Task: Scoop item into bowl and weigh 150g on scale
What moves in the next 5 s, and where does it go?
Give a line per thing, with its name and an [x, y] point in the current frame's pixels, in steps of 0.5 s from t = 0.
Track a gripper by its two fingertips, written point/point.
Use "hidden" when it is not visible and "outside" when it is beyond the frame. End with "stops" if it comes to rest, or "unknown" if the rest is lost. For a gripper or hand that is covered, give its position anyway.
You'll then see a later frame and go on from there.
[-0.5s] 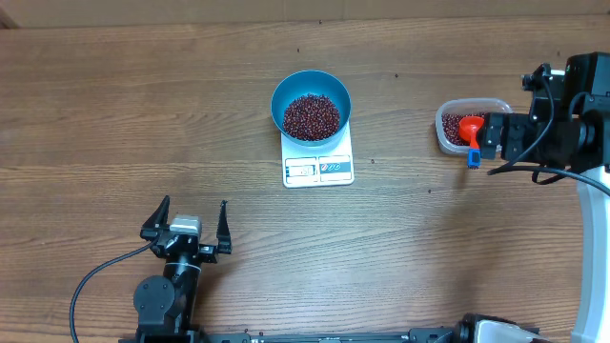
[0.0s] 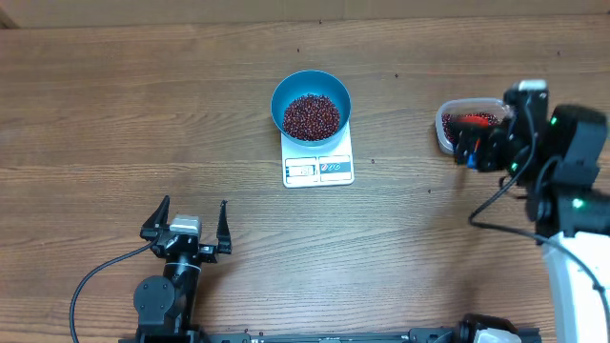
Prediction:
robot's right gripper: [450, 126]/[499, 122] [445, 140]/[495, 129] [452, 162]/[506, 151] [450, 177]/[501, 171] [445, 189]/[493, 190] [447, 189]/[496, 191] stops

